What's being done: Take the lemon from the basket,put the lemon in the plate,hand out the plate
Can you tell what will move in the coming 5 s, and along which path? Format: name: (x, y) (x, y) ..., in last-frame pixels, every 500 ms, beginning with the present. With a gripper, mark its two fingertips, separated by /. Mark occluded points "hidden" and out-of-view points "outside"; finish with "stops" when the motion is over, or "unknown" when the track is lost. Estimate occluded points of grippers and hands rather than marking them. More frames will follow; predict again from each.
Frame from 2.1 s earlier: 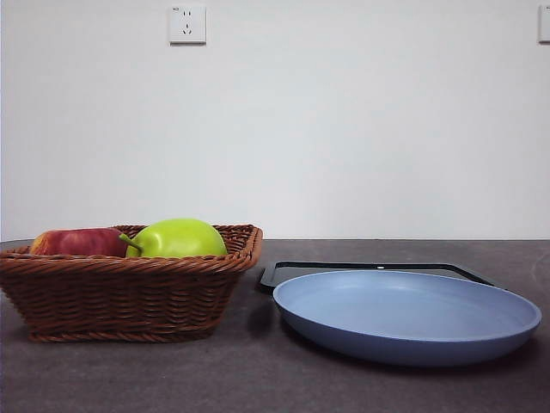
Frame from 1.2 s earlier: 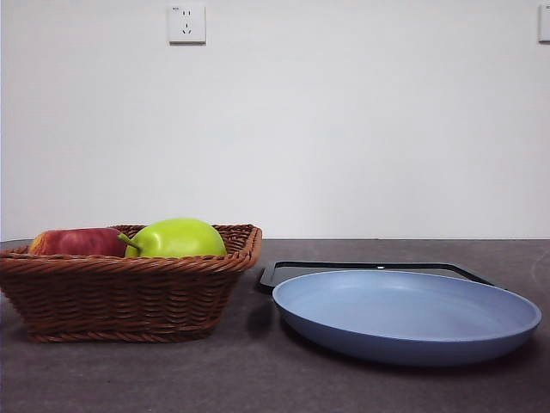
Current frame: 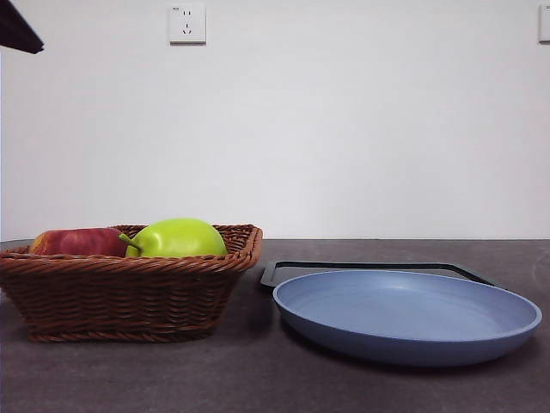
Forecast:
blue plate: (407, 318) (407, 318) (407, 316) (419, 263) (423, 196) (424, 198) (421, 197) (402, 216) (408, 222) (404, 224) (399, 237)
yellow lemon: hidden hidden hidden hidden hidden hidden (168, 105) (326, 70) (391, 175) (390, 186) (387, 207)
left gripper: (42, 49)/(83, 0) (32, 71)/(74, 15) (32, 73)/(75, 16) (61, 86)/(106, 34) (120, 183)/(174, 166) (133, 217)/(189, 213) (149, 116)/(202, 110) (301, 92)/(376, 70) (359, 188)/(448, 184) (339, 146)/(438, 132) (302, 34)/(391, 0)
right gripper: outside (523, 235)/(548, 243) (497, 312)/(516, 320) (519, 252)/(530, 261) (527, 188)/(538, 197) (529, 189)/(539, 199) (526, 189)/(536, 199) (505, 208)/(516, 218) (512, 213)/(524, 223) (511, 216)/(522, 226) (494, 230)/(503, 238)

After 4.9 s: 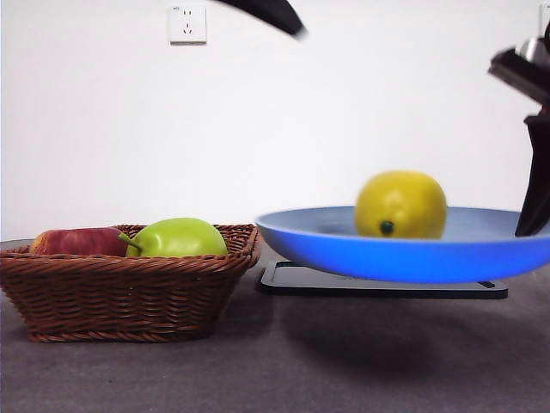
blue plate: (414, 244) (362, 219) (350, 267) stops
yellow lemon: (400, 209) (355, 201) (345, 250) stops
right gripper: (518, 236)/(528, 245) (434, 217)/(442, 222) (419, 261)/(428, 267) (426, 198)/(458, 209) outside outside outside outside outside outside outside

